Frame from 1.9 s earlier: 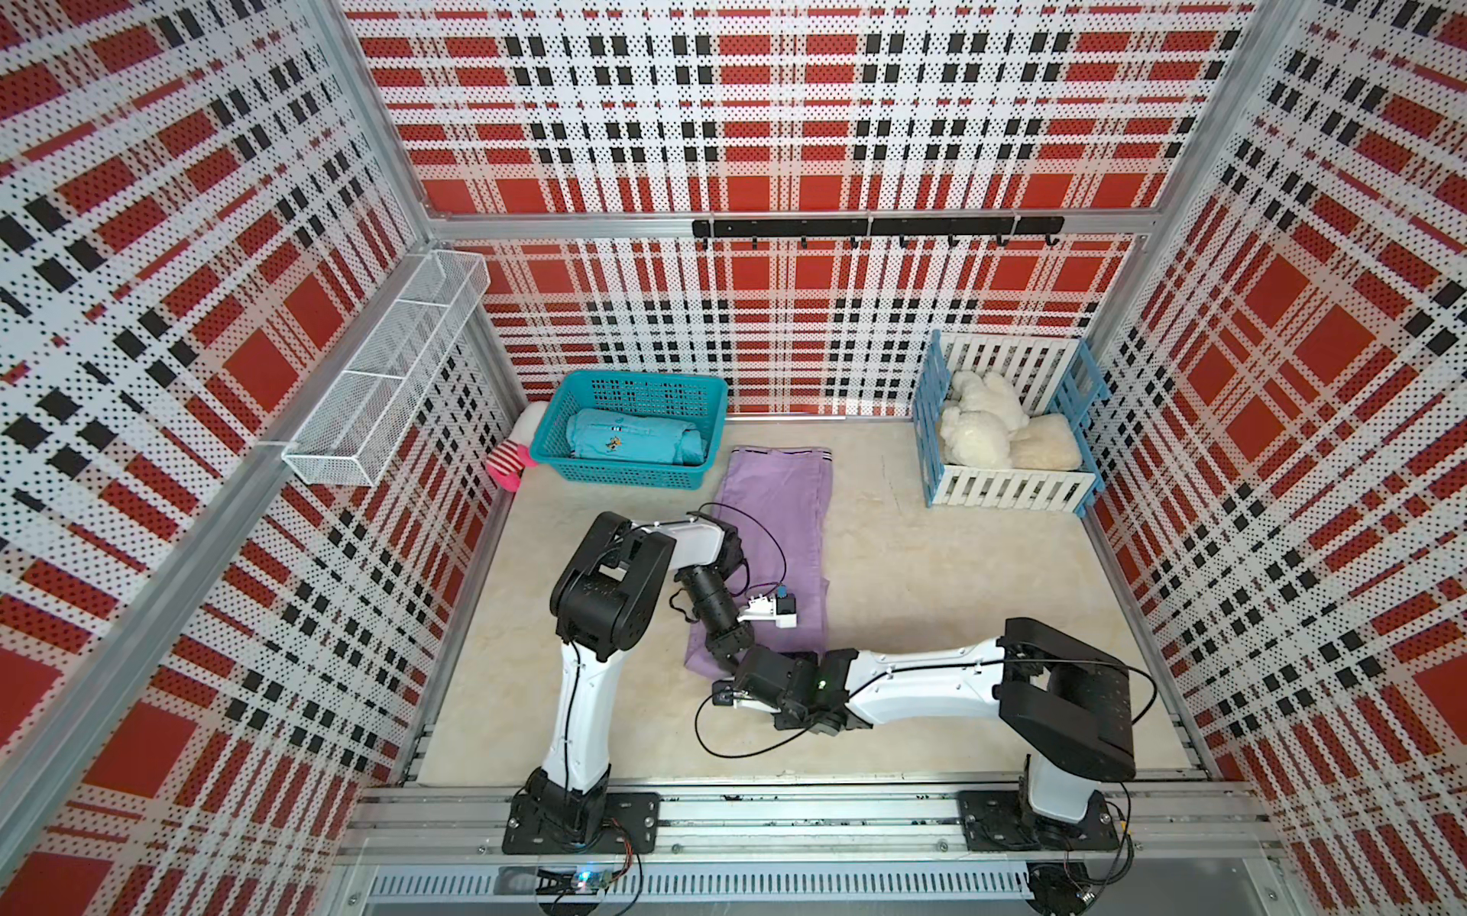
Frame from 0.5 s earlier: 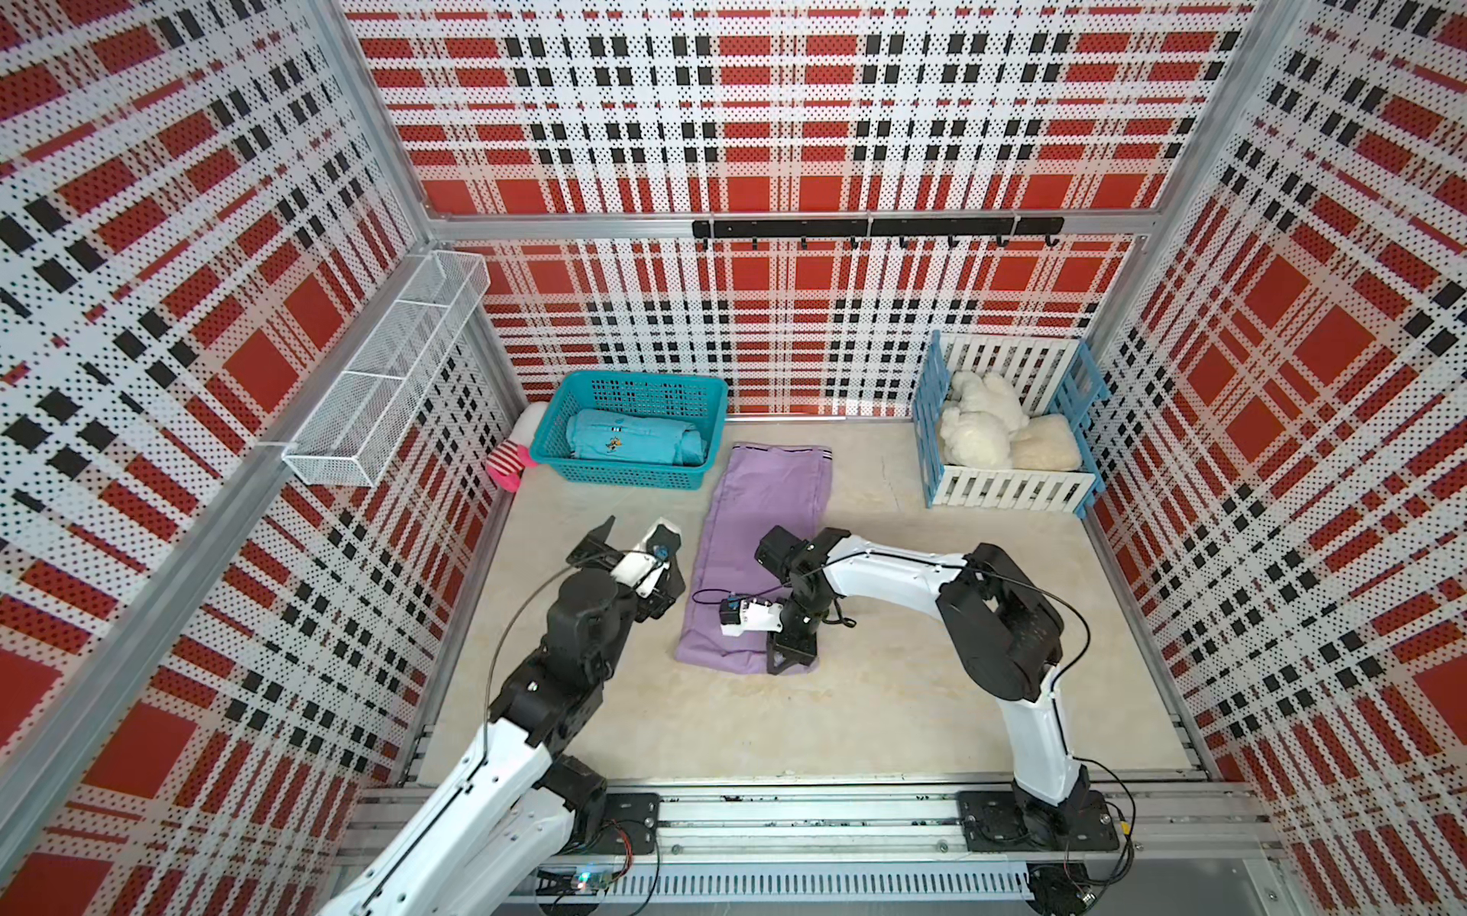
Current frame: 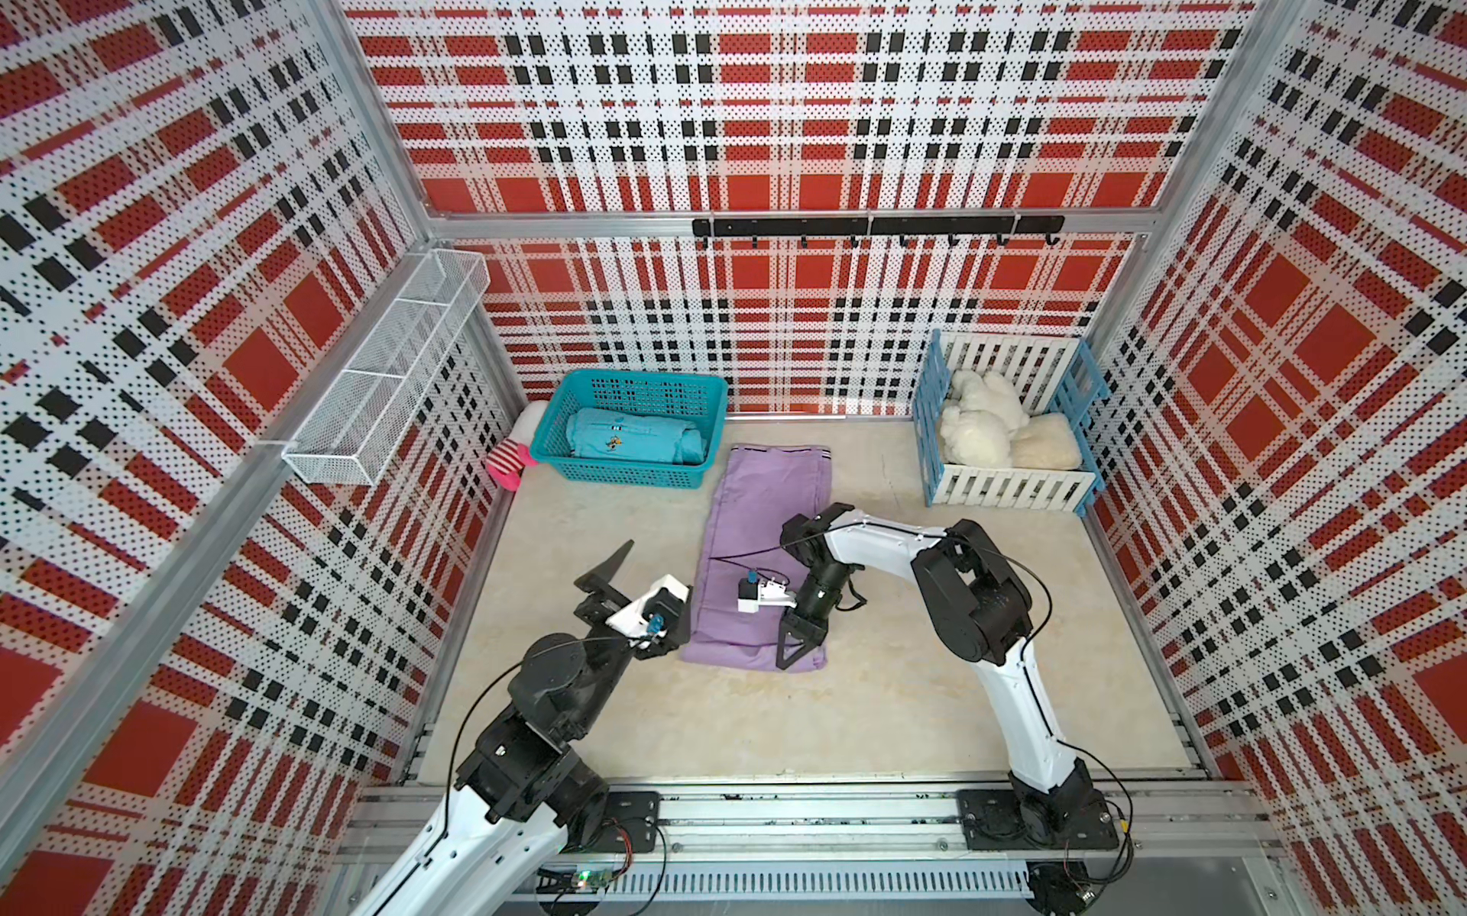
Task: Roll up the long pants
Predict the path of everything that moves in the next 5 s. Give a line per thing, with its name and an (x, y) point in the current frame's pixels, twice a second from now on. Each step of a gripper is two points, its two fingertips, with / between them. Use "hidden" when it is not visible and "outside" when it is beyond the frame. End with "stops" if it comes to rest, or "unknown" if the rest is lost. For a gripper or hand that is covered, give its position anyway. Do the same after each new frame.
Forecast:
robot's left gripper: (635, 544)/(690, 588) (730, 638)/(734, 698) (727, 645)/(729, 681) (738, 645)/(736, 687) (745, 656)/(743, 665) (742, 658)/(742, 661) (758, 654)/(758, 655) (758, 654)/(758, 656) (758, 655)/(758, 656) (756, 653)/(757, 655) (725, 615)/(736, 632)
robot's right gripper: (781, 668)/(781, 667) (782, 666)/(782, 665) (782, 665)/(783, 664) (783, 665)/(783, 664) (783, 664)/(783, 663) (802, 624)/(812, 608) (841, 586)/(872, 531) (817, 676)/(822, 639) (808, 672)/(806, 638) (795, 652)/(795, 643) (783, 642)/(783, 638)

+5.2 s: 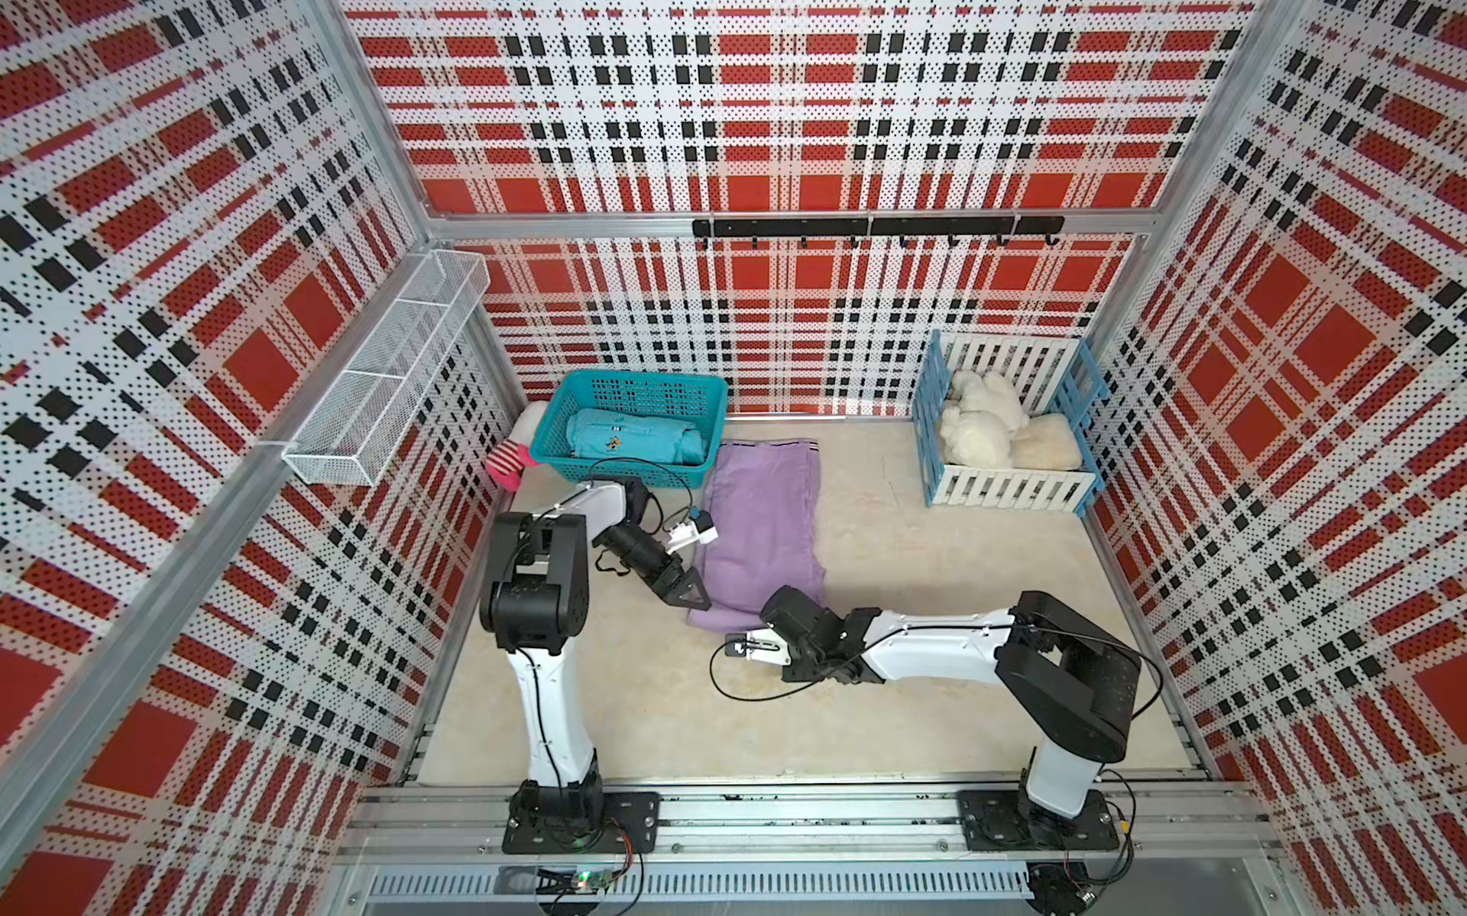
purple long pants: (759, 540) (754, 538) (754, 536) (755, 536) (756, 538) (756, 538) (757, 530) (764, 506) (768, 492) stops
robot's left gripper: (688, 590)/(708, 607) (607, 536)/(655, 568) (608, 541)/(666, 575) (706, 619)/(704, 675) (729, 598)/(721, 645) (725, 612)/(725, 617) (728, 607)/(728, 609) (741, 581)/(741, 583) (751, 567)/(751, 568) (746, 549)/(746, 551) (746, 549)/(746, 551)
robot's right gripper: (782, 642)/(782, 639) (773, 632)/(773, 629) (772, 626)/(772, 625) (773, 627)/(773, 626) (772, 628)/(772, 627) (770, 630)/(771, 629) (806, 609)/(815, 593) (845, 601)/(871, 545) (835, 633)/(851, 578) (801, 585)/(806, 552) (786, 581)/(787, 547)

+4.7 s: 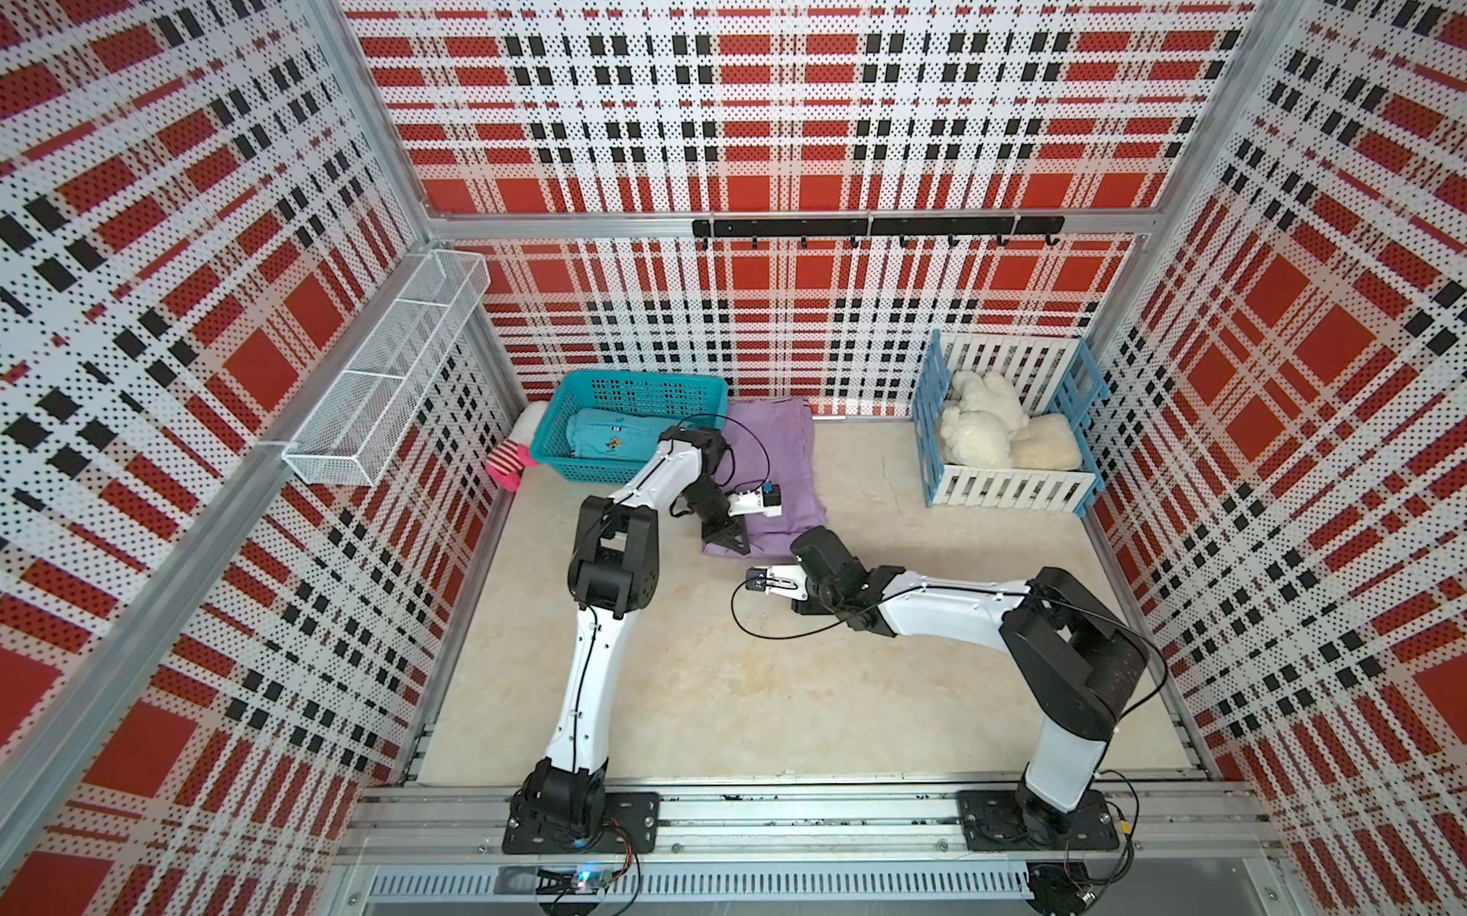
purple long pants: (768, 483) (768, 483) (765, 484) (761, 484) (759, 479) (762, 479) (766, 492) (762, 534) (755, 560) (754, 555) (754, 545)
robot's left gripper: (746, 549)/(746, 551) (746, 549)/(746, 551) (738, 551)/(739, 562) (690, 546)/(700, 584) (632, 540)/(661, 587) (637, 543)/(670, 591) (680, 551)/(706, 600) (700, 565)/(725, 615) (693, 578)/(727, 627) (717, 605)/(728, 661) (712, 592)/(709, 647)
robot's right gripper: (796, 586)/(798, 552) (784, 577)/(784, 545) (782, 555)/(782, 555) (779, 565)/(779, 564) (778, 549)/(778, 548) (778, 529)/(778, 528) (791, 568)/(791, 568) (797, 662)/(797, 662) (781, 645)/(781, 645) (782, 619)/(782, 619) (778, 598)/(778, 598)

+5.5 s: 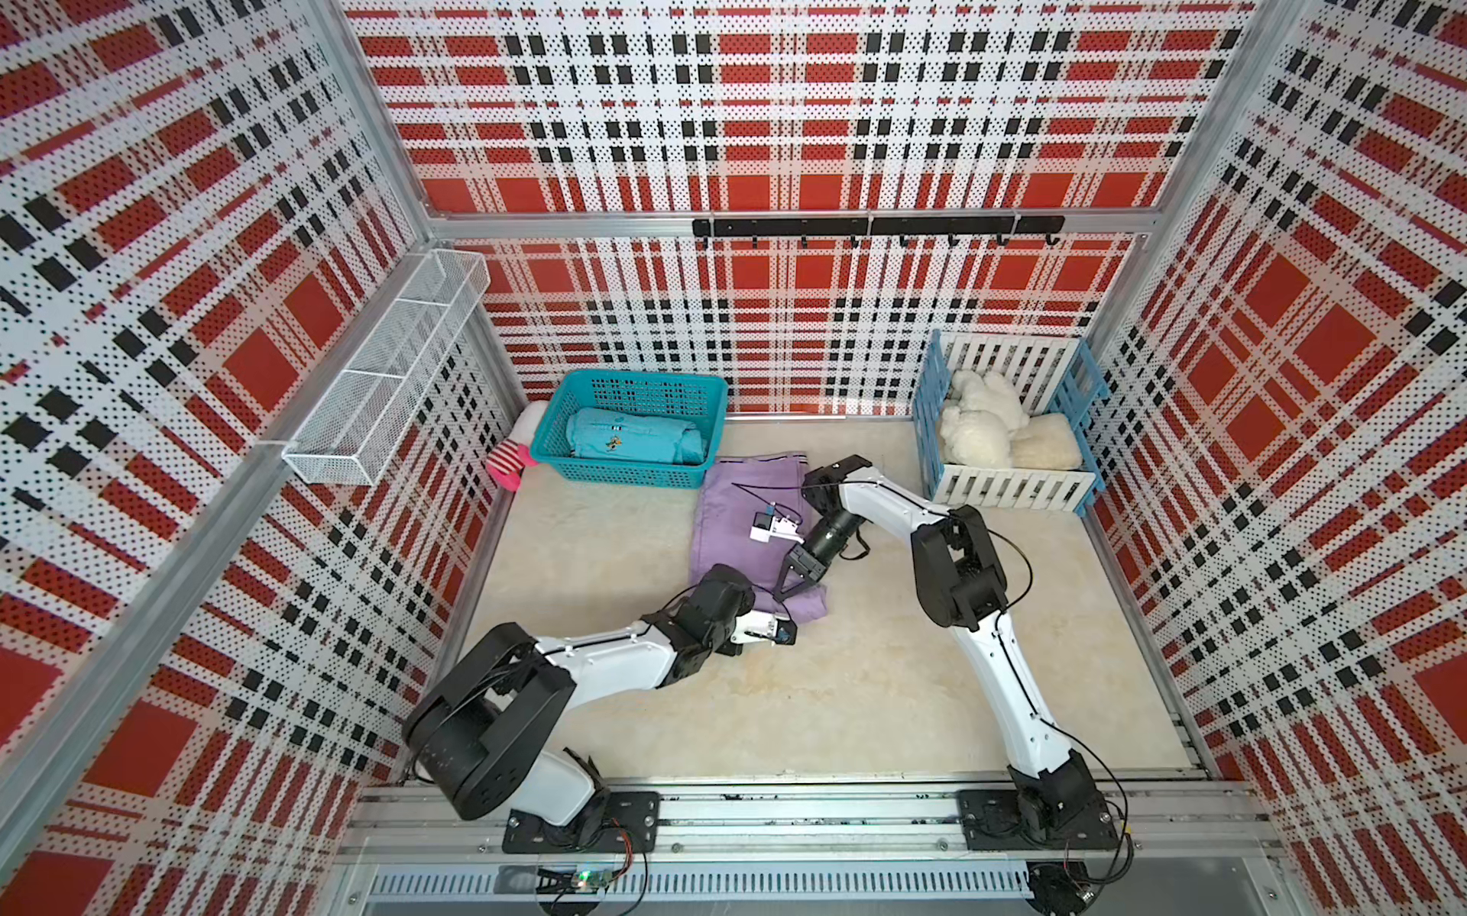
purple long pants: (754, 538) (763, 534) (767, 537) (768, 560) (768, 598) (768, 598) (768, 598) (765, 596) (763, 595) (765, 598) (760, 586)
robot's left gripper: (741, 582)/(735, 622) (745, 604)/(744, 607) (750, 602)/(749, 606) (759, 649)/(758, 652) (757, 687)/(757, 690) (757, 687)/(757, 688) (756, 685)/(756, 687) (754, 681)/(753, 683) (710, 622)/(716, 638) (616, 529)/(656, 563) (597, 517)/(652, 548)
robot's right gripper: (777, 598)/(778, 597) (779, 597)/(779, 597) (845, 572)/(866, 553) (872, 599)/(910, 543) (827, 713)/(828, 645) (801, 726)/(795, 677) (787, 707)/(785, 670) (780, 677)/(780, 675) (780, 677)/(780, 672) (783, 679)/(783, 673) (776, 642)/(776, 638)

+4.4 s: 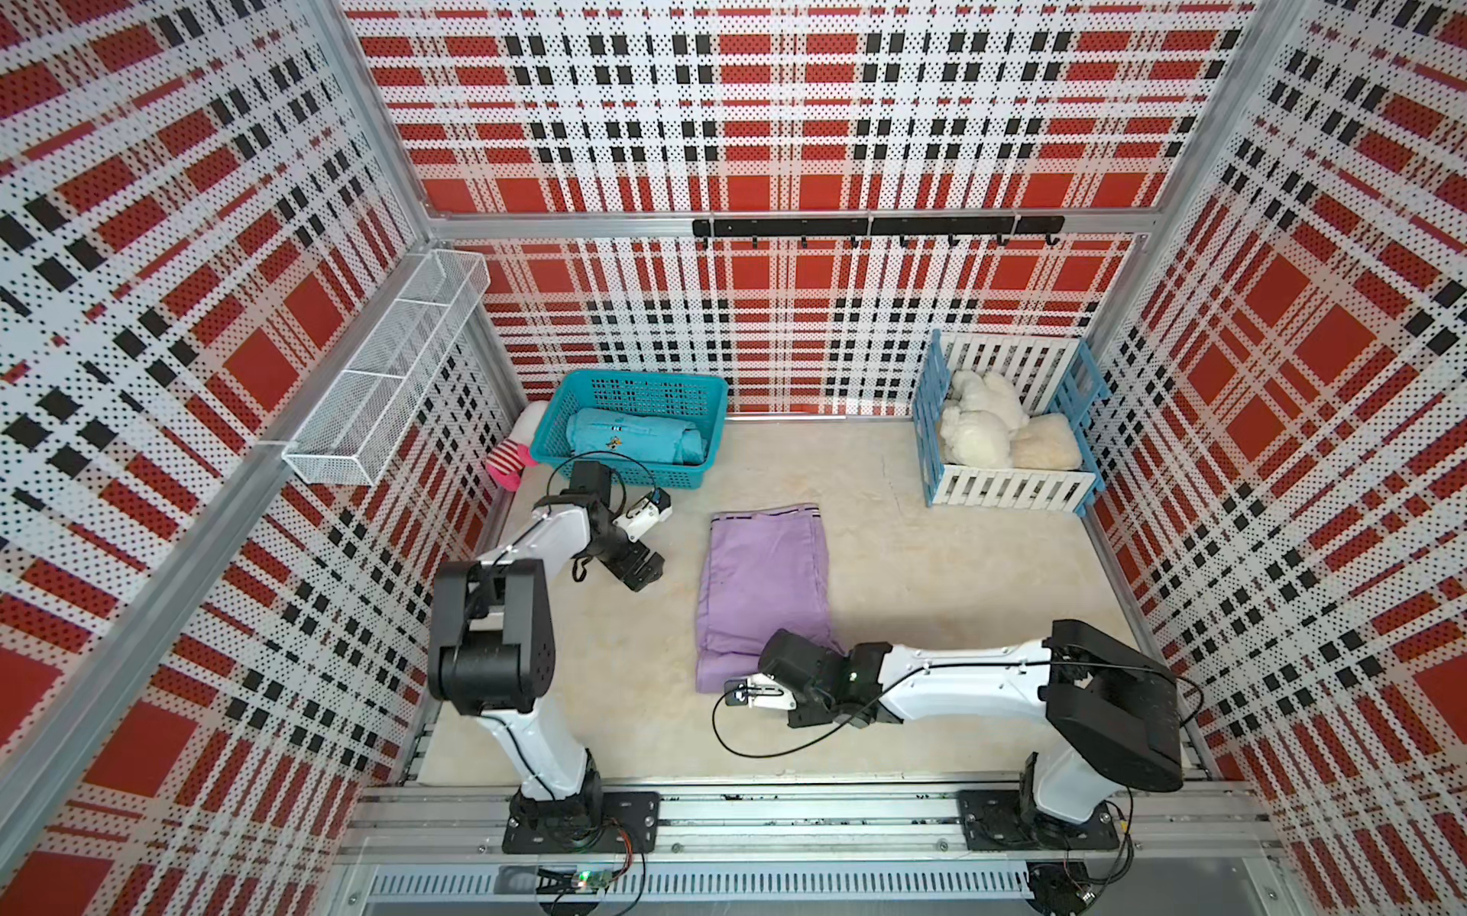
purple long pants: (766, 600) (761, 589) (759, 579) (759, 572) (762, 571) (763, 570) (766, 570) (770, 569) (774, 568) (779, 574) (796, 582)
robot's left gripper: (626, 544)/(661, 576) (586, 507)/(642, 536) (607, 541)/(663, 580) (703, 602)/(708, 660) (731, 596)/(745, 655) (713, 607)/(724, 662) (719, 604)/(725, 655) (715, 601)/(723, 641) (736, 613)/(737, 617) (733, 625)/(733, 630) (758, 640)/(758, 646)
robot's right gripper: (783, 685)/(783, 679) (779, 645)/(779, 641) (763, 613)/(763, 611) (765, 621)/(765, 619) (771, 619)/(771, 618) (771, 619)/(771, 618) (771, 619)/(772, 618) (771, 619)/(772, 618) (778, 619)/(778, 618) (821, 558)/(832, 540) (860, 570)/(895, 514)

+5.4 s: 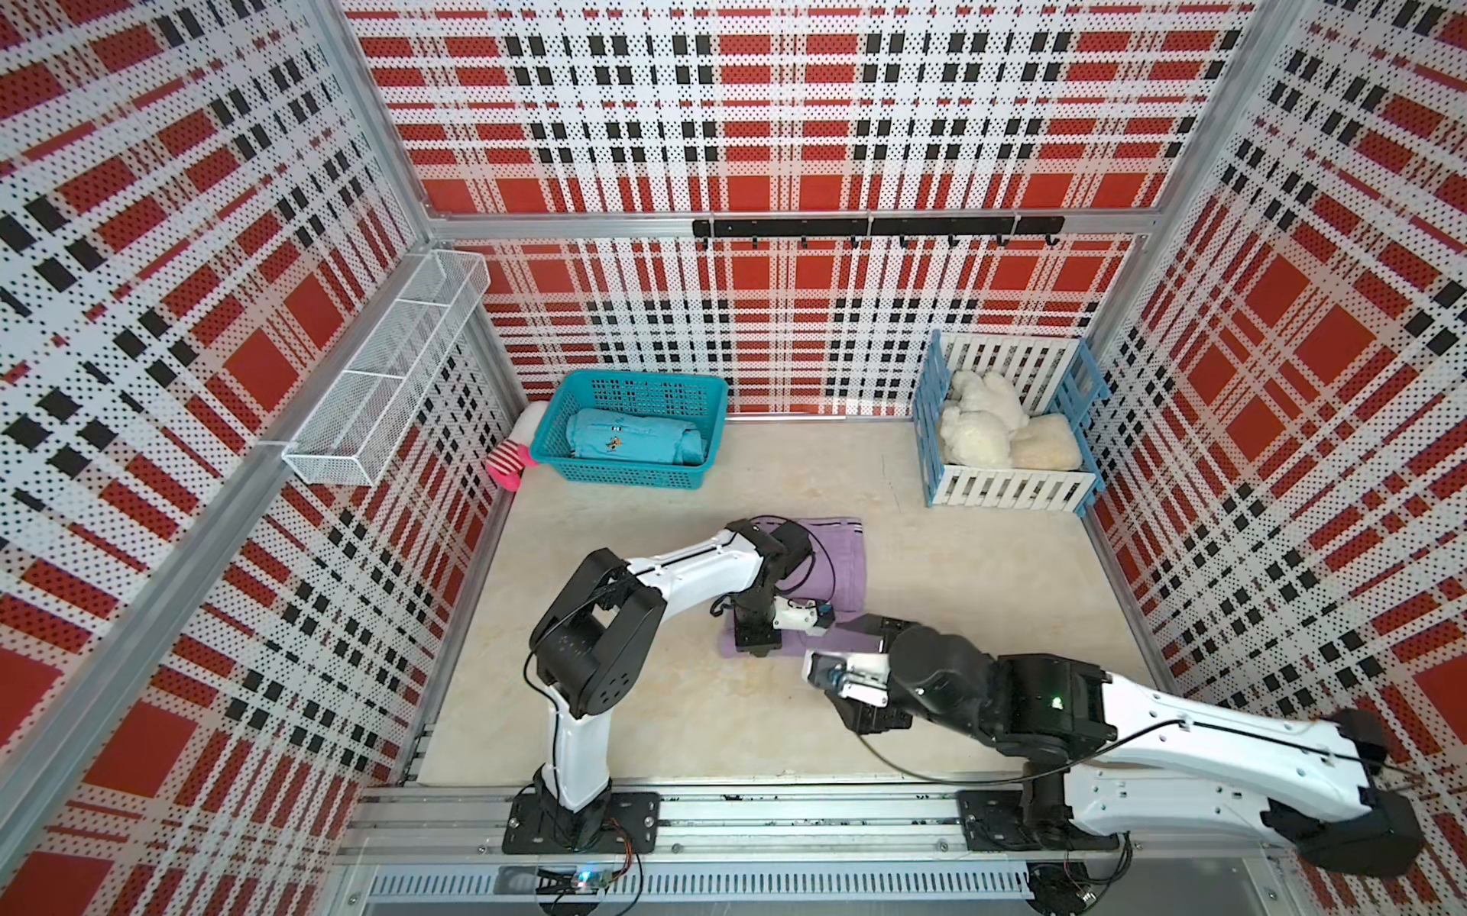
robot's left gripper: (760, 653)/(760, 658) (760, 653)/(761, 657) (759, 650)/(761, 656) (759, 650)/(760, 656) (754, 642)/(757, 653) (687, 589)/(712, 611) (558, 525)/(610, 549) (554, 509)/(621, 528) (719, 604)/(725, 661) (748, 594)/(744, 646) (776, 591)/(771, 628)
robot's right gripper: (829, 688)/(841, 625) (833, 709)/(827, 662) (803, 682)/(801, 638) (798, 667)/(795, 627) (797, 640)/(797, 637) (793, 637)/(793, 632) (807, 616)/(807, 611) (798, 616)/(798, 615) stops

